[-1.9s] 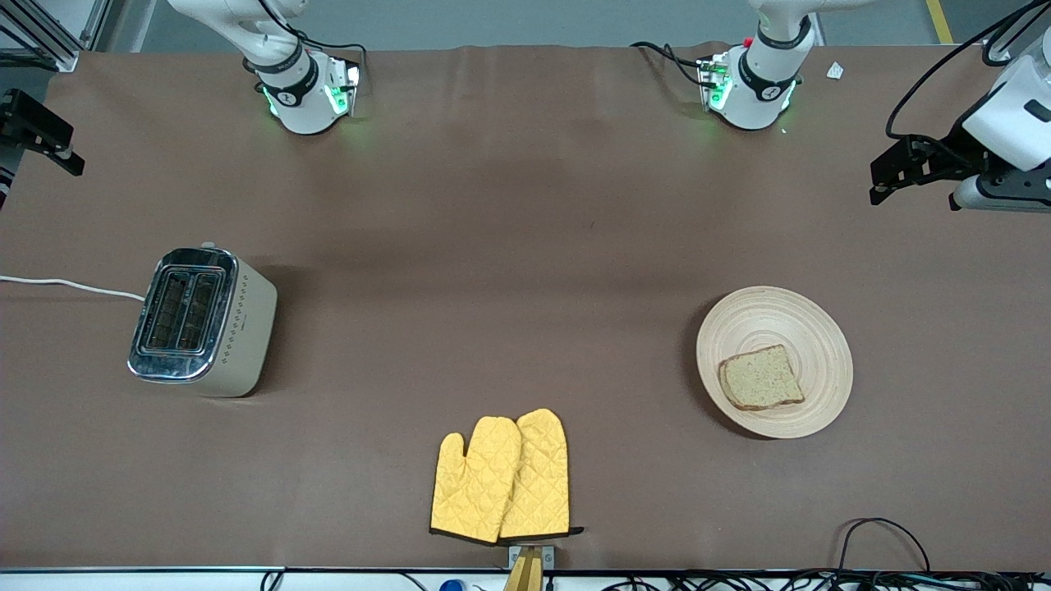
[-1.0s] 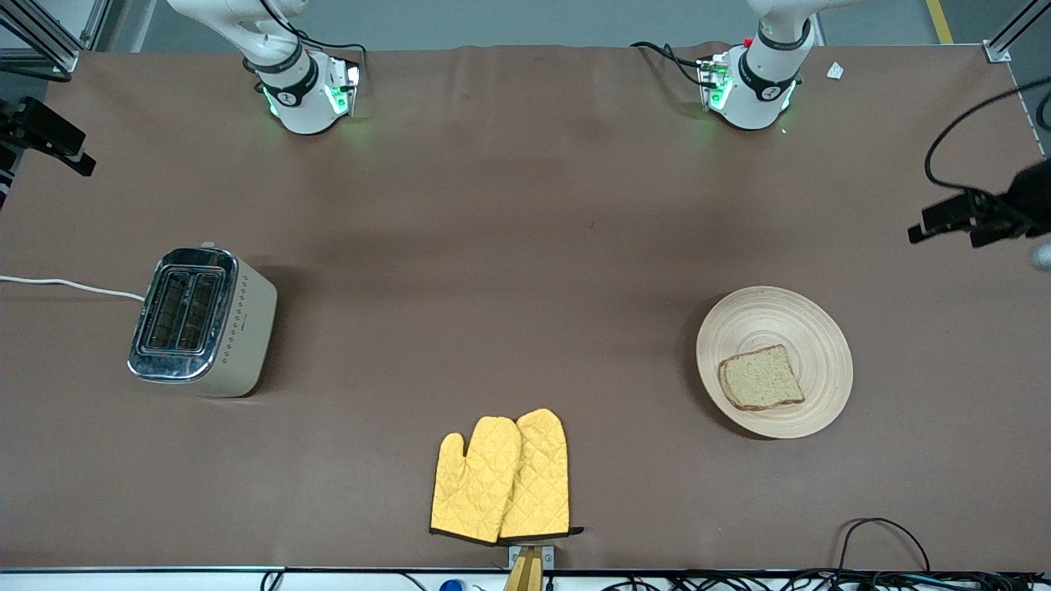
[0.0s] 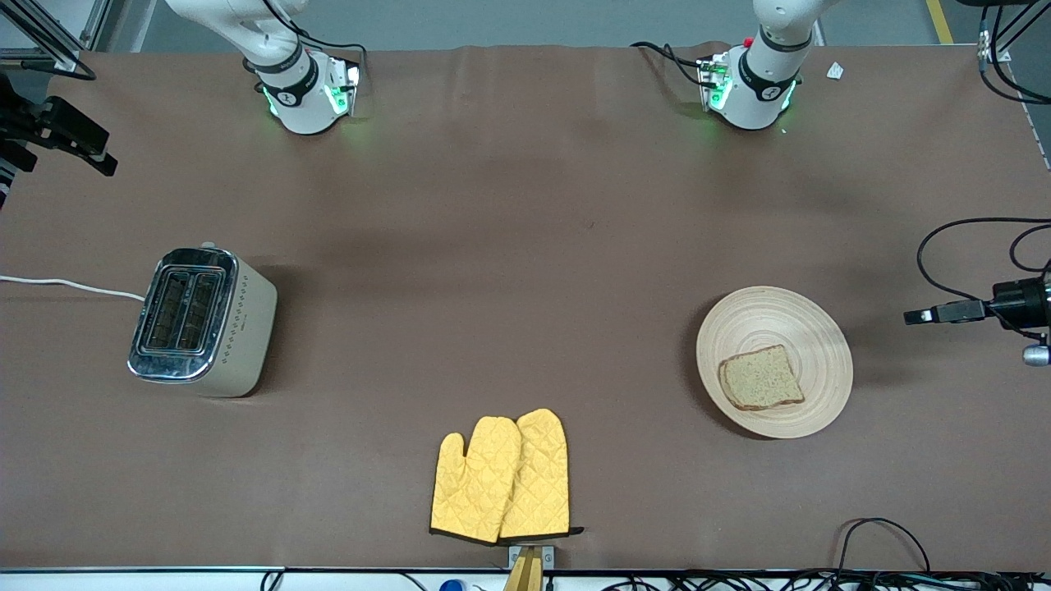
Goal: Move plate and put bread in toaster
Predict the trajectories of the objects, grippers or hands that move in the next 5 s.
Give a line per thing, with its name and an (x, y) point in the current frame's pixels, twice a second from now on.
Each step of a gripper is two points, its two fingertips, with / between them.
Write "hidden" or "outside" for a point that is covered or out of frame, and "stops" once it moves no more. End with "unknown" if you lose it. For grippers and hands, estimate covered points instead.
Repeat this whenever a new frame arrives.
round wooden plate: (775, 361) (775, 361) (775, 361) (774, 361) (743, 360) (670, 357) (594, 350) (505, 327) (470, 328) (491, 338) (502, 335)
slice of bread: (760, 378) (760, 378) (760, 378) (760, 378) (729, 376) (652, 373) (573, 366) (485, 343) (451, 344) (473, 353) (484, 348)
robot's left gripper: (907, 320)/(916, 319) (870, 340)/(870, 341) (849, 347)/(848, 348) (837, 354)/(837, 355) (825, 356)/(825, 356) (770, 361)/(770, 362) (646, 364)/(647, 365) (532, 334)/(534, 336) (516, 327)/(518, 328) (542, 343)/(544, 344) (554, 332)/(562, 337)

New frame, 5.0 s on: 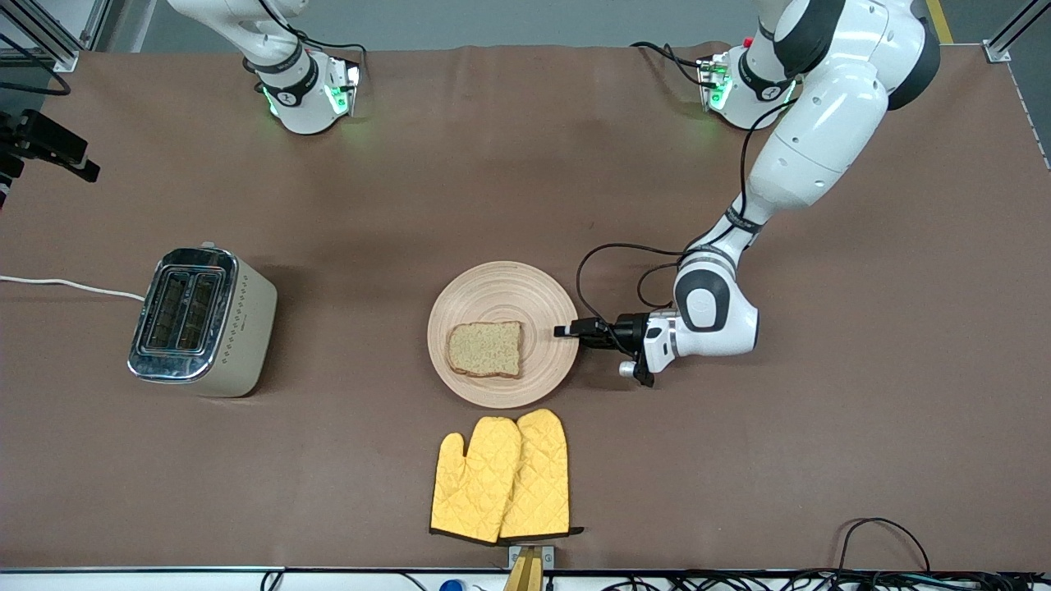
robot's left gripper: (554, 332)/(562, 338) (610, 356)/(635, 362) (781, 349)/(821, 355) (880, 273)/(945, 276) (919, 190)/(991, 189) (886, 172)/(954, 172) (891, 178)/(963, 177) (892, 186)/(964, 185) (880, 200)/(949, 200) stops
robot's right gripper: (24, 171)/(95, 176) (63, 181)/(126, 179) (225, 235)/(282, 238) (347, 293)/(397, 302) (389, 321)/(432, 334) (424, 326)/(465, 339) (420, 337)/(463, 342) (431, 334)/(468, 337) (434, 340)/(467, 342) (436, 340)/(468, 342) (445, 337)/(472, 339)

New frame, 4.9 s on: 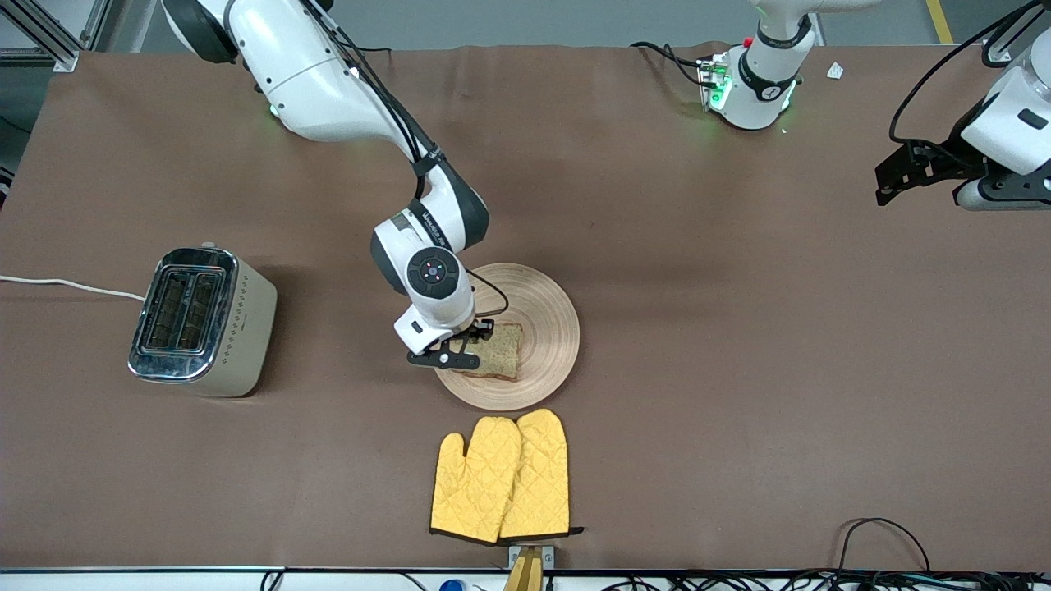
slice of bread: (484, 350) (486, 350) (488, 351) (488, 347) (479, 342) (440, 337) (383, 329) (295, 314) (202, 318) (188, 317) (163, 322)
robot's left gripper: (882, 200)/(952, 199) (881, 200)/(951, 199) (881, 200)/(951, 199) (881, 199)/(951, 199) (880, 199)/(950, 199) (876, 200)/(946, 200) (869, 200)/(939, 201) (869, 201)/(938, 202) (863, 203)/(932, 204) (862, 203)/(930, 205) (870, 203)/(939, 204)
robot's right gripper: (444, 336)/(473, 339) (450, 338)/(465, 340) (456, 340)/(456, 340) (457, 341)/(458, 341) (452, 329)/(453, 329) (413, 322)/(413, 322) (361, 303)/(362, 303) (276, 280)/(277, 280) (195, 285)/(196, 285) (178, 292)/(179, 293) (147, 296)/(148, 296)

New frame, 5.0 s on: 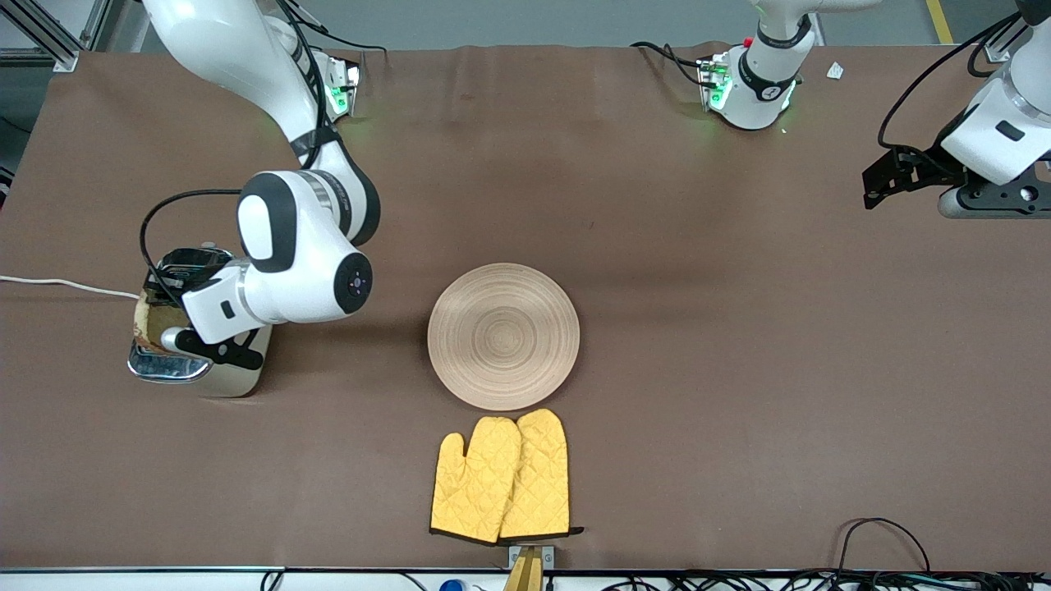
slice of bread: (163, 323) (162, 310) (160, 312) (154, 313) (155, 312) (166, 312) (181, 316) stops
robot's right gripper: (149, 297)/(150, 297) (147, 283)/(148, 284) (145, 283)/(146, 284) (134, 285)/(134, 285) (140, 283)/(141, 284) (145, 287)/(145, 287) (147, 286)/(154, 289) (146, 283)/(165, 292) (163, 273)/(219, 302) (78, 222)/(148, 249) outside/(42, 220)

